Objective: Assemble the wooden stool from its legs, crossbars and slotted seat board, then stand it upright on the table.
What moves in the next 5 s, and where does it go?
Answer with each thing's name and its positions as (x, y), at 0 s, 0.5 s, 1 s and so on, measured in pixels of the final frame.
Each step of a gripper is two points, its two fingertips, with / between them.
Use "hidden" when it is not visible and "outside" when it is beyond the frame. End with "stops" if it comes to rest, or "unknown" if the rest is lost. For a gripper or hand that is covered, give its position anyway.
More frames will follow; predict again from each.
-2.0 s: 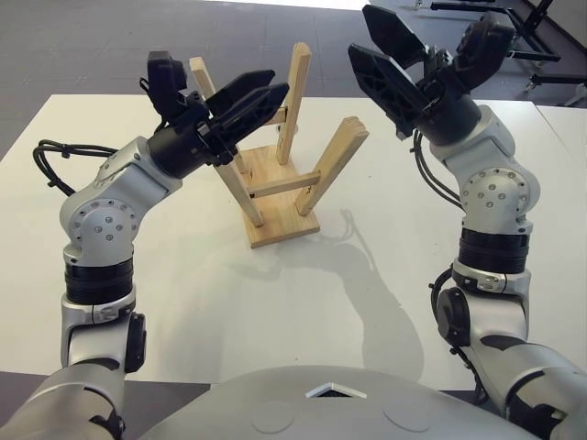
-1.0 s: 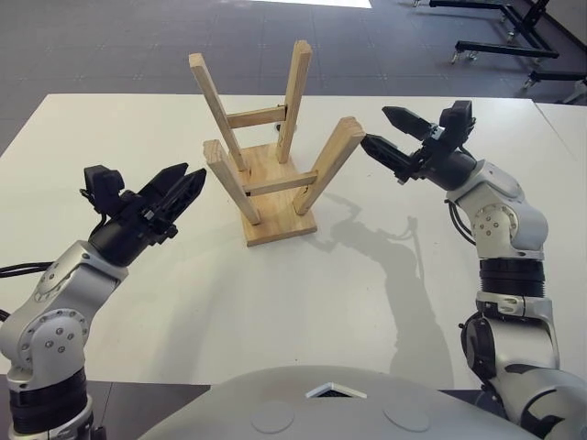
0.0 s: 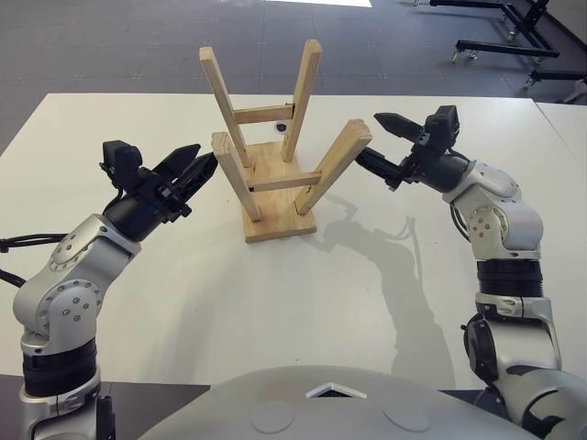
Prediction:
wooden stool: (280, 160) (271, 165) (263, 169) (260, 169) (260, 170) (262, 179) (264, 193) (273, 195) (285, 192) (291, 190) (291, 190)
left gripper: (200, 145)/(218, 154) (178, 140)/(198, 149) (156, 135)/(177, 144) (137, 134)/(155, 138) (140, 133)/(158, 137) (161, 134)/(179, 138) (164, 129)/(181, 130) (177, 116)/(194, 118) (195, 109)/(212, 111) (197, 97)/(215, 97) (154, 159)/(173, 164)
right gripper: (374, 115)/(351, 148) (344, 130)/(328, 170) (314, 145)/(305, 191) (343, 117)/(328, 151) (347, 101)/(330, 129) (325, 123)/(317, 157) (317, 165)/(318, 212) (314, 181)/(321, 236) (321, 184)/(332, 236) (349, 118)/(353, 181) (403, 120)/(379, 157)

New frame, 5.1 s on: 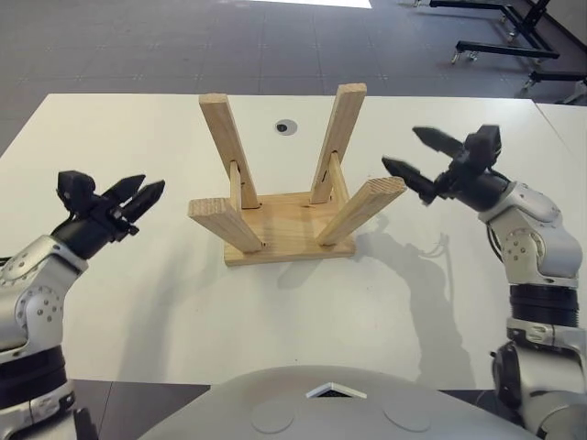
wooden stool: (291, 190) (290, 190) (290, 190) (289, 189) (291, 187) (305, 213) (293, 229) (295, 231) stops
left gripper: (145, 175)/(164, 181) (184, 207)/(201, 220) (214, 230)/(229, 249) (230, 234)/(244, 254) (242, 232)/(254, 248) (248, 250)/(256, 265) (257, 257)/(259, 266) (230, 256)/(236, 274) (202, 255)/(213, 283) (175, 254)/(190, 291) (207, 255)/(220, 293)
right gripper: (413, 128)/(382, 159) (375, 178)/(360, 211) (351, 208)/(342, 246) (342, 213)/(334, 248) (332, 220)/(329, 242) (340, 246)/(342, 260) (333, 236)/(336, 240) (347, 234)/(346, 249) (362, 233)/(357, 258) (376, 231)/(368, 267) (369, 244)/(370, 283)

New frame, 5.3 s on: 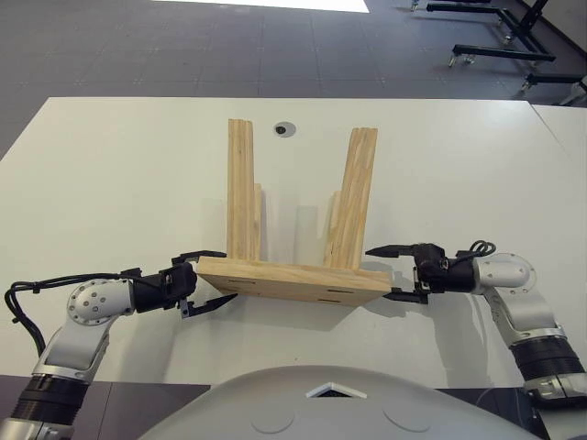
wooden stool: (295, 235) (296, 234) (298, 220) (276, 192) (260, 180) (273, 194) (280, 205) (300, 216) (328, 220) (329, 203) (317, 193)
left gripper: (227, 255)/(238, 294) (229, 252)/(241, 291) (242, 256)/(253, 283) (238, 245)/(249, 261) (230, 235)/(239, 250) (232, 244)/(240, 261) (233, 252)/(238, 269) (234, 255)/(242, 268) (225, 235)/(230, 238) (210, 204)/(204, 203) (203, 194)/(198, 198)
right gripper: (365, 252)/(371, 292) (385, 269)/(387, 308) (381, 268)/(383, 307) (359, 219)/(350, 248) (342, 179)/(326, 202) (341, 201)/(331, 228) (334, 223)/(328, 247) (366, 232)/(364, 247) (413, 227)/(412, 230) (420, 199)/(416, 181) (414, 159)/(417, 123)

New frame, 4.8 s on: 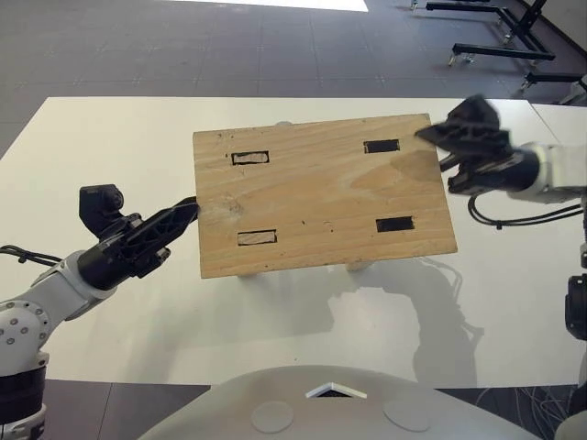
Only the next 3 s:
wooden stool: (322, 196) (309, 189) (306, 186) (295, 186) (303, 164) (311, 147) (308, 146)
left gripper: (206, 197)/(199, 206) (197, 189)/(197, 185) (140, 133)/(155, 134) (122, 111)/(172, 122) (147, 87)/(200, 98) (150, 70)/(205, 80) (111, 70)/(176, 80)
right gripper: (422, 174)/(415, 134) (403, 135)/(420, 106) (408, 103)/(397, 101) (428, 92)/(387, 98) (454, 75)/(404, 78) (470, 63)/(416, 63) (467, 62)/(411, 60)

